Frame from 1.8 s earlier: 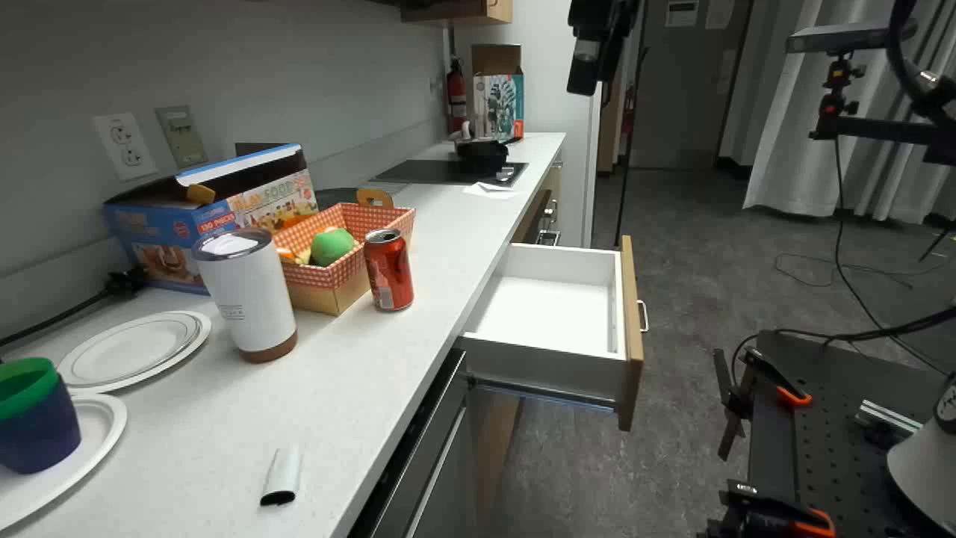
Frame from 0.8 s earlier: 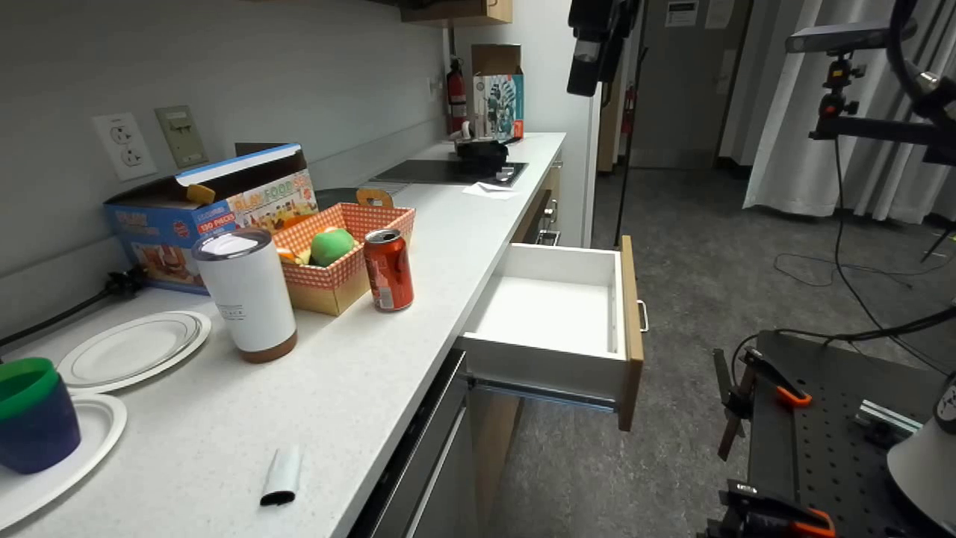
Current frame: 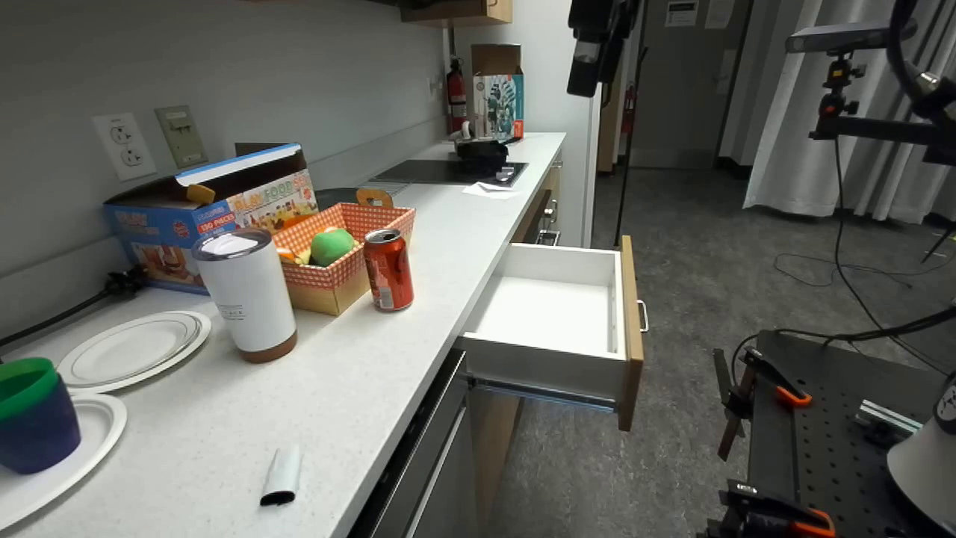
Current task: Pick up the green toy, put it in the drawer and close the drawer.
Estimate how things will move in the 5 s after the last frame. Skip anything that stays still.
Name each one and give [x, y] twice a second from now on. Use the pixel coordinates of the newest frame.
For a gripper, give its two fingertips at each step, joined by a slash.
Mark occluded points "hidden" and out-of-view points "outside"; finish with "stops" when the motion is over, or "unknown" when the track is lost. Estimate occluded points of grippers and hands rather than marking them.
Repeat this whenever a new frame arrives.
green plush pear toy: [332, 247] [332, 247] [332, 247] [332, 247] [332, 247] [332, 247] [332, 247] [331, 246] [331, 246] [331, 242] [348, 189]
gripper: [602, 83]/[582, 96] [564, 94]/[536, 105] [458, 125]/[423, 137] [390, 149]/[353, 162] [390, 151]/[353, 165] [386, 192]/[350, 209] [370, 223]/[336, 242] [354, 217]/[318, 234] [345, 237]/[313, 253] [335, 228]/[321, 233] [341, 178]/[336, 180]

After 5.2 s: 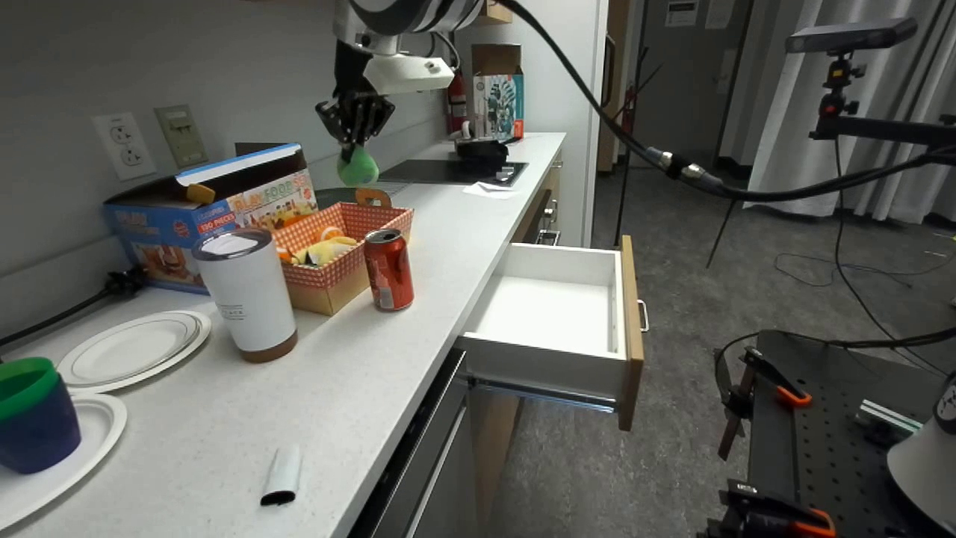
green plush pear toy: [357, 166] [419, 170] [496, 212] [581, 242] [584, 315] [569, 320] [554, 324] [539, 329] stops
gripper: [356, 158]/[350, 160] [417, 162]/[410, 164] [495, 205]/[489, 207] [582, 231]/[577, 233] [598, 221]/[573, 231] [601, 200]/[559, 217] [601, 200]/[559, 218] [625, 209]/[582, 230] [684, 207]/[641, 233] [707, 240]/[663, 262] [706, 283]/[660, 297]

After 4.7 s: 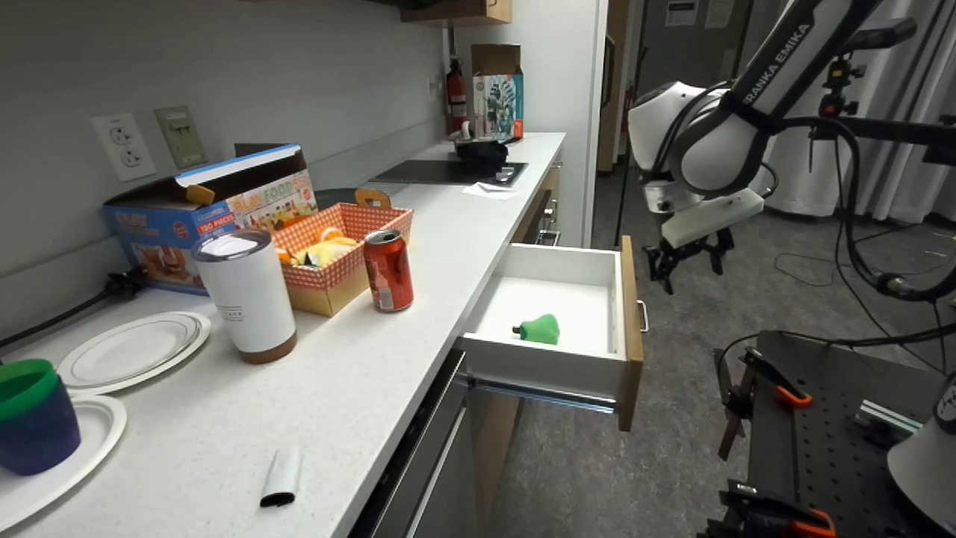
green plush pear toy: [539, 329] [533, 329] [521, 328] [478, 323] hidden hidden hidden hidden hidden hidden hidden
white drawer with wooden front: [553, 324] [546, 323] [533, 322] [487, 316] [446, 310] [429, 308] stops
gripper: [716, 271]/[671, 289] [694, 284]/[649, 294] [668, 282]/[623, 287] [614, 282]/[571, 283] [560, 280]/[520, 278] [553, 281]/[513, 279] [579, 273]/[536, 276] [596, 233]/[550, 240] [604, 208]/[556, 215] [626, 200]/[579, 207] [626, 201]/[579, 208]

